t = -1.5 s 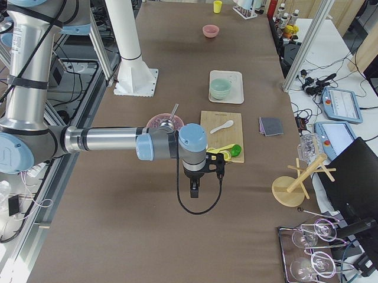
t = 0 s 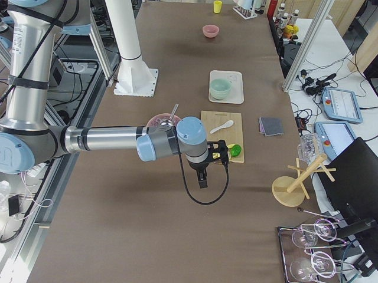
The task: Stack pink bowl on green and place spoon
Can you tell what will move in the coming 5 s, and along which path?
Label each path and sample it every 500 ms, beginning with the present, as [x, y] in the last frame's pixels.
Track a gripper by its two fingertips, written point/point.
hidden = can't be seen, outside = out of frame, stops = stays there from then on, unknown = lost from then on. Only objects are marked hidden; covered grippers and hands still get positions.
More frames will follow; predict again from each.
small pink bowl: [211, 31] [211, 31] [211, 31] [211, 31] [211, 31] [210, 31] [210, 30] [213, 29] [219, 33] [221, 45] [221, 58]
robot's left gripper: outside outside [222, 4]/[219, 8] [221, 12]/[218, 17] [213, 18]/[210, 23] [210, 22]/[209, 23] [211, 22]/[211, 22] [213, 21]/[213, 21] [218, 27]/[218, 27] [217, 39]/[217, 40] [217, 52]/[217, 52]
robot's right gripper: [201, 164]/[204, 184] [207, 152]/[214, 170] [213, 138]/[218, 155] [214, 132]/[217, 147] stops

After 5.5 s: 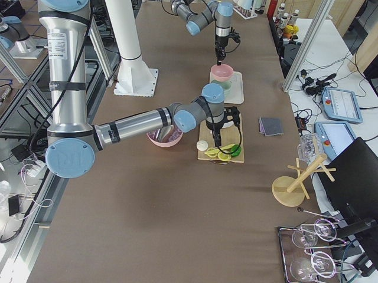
small pink bowl: [222, 73] [221, 76] [221, 80] [220, 84] stops
robot's left gripper: [217, 67]/[217, 67] [216, 72]/[216, 72] [215, 75]/[215, 75] [215, 76]/[215, 77] [216, 70]/[217, 74] [223, 33]/[222, 40] outside/[224, 4] outside stops
robot's right gripper: [214, 130]/[217, 145] [214, 130]/[217, 145] [215, 130]/[218, 145] [215, 129]/[218, 145] [217, 127]/[220, 142] [216, 119]/[222, 133] [208, 119]/[216, 131] [209, 121]/[216, 130] [213, 124]/[218, 130] [214, 127]/[218, 132] [215, 129]/[217, 132]

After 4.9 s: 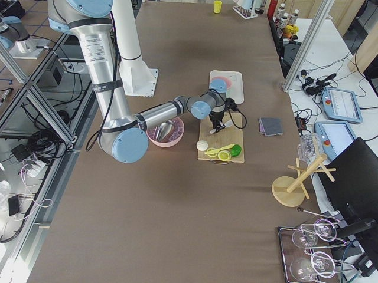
white spoon: [223, 126] [225, 123] [227, 118] [225, 89] [219, 80] [216, 79] [216, 81] [216, 84] stops
robot's right gripper: [215, 129]/[217, 132] [215, 129]/[217, 131] [220, 121]/[221, 124] [221, 94]/[222, 96] [216, 77]/[216, 79] [213, 78]/[214, 80] [212, 80]/[213, 84] [219, 79]/[221, 87] [231, 88]/[233, 98] [238, 109]/[241, 122] [225, 149]/[228, 166]

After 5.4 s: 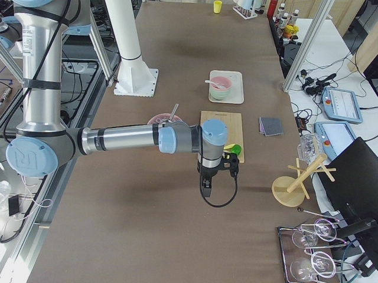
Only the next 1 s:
robot's right gripper: [205, 175]/[206, 194] [195, 184]/[194, 204] [193, 184]/[192, 205]

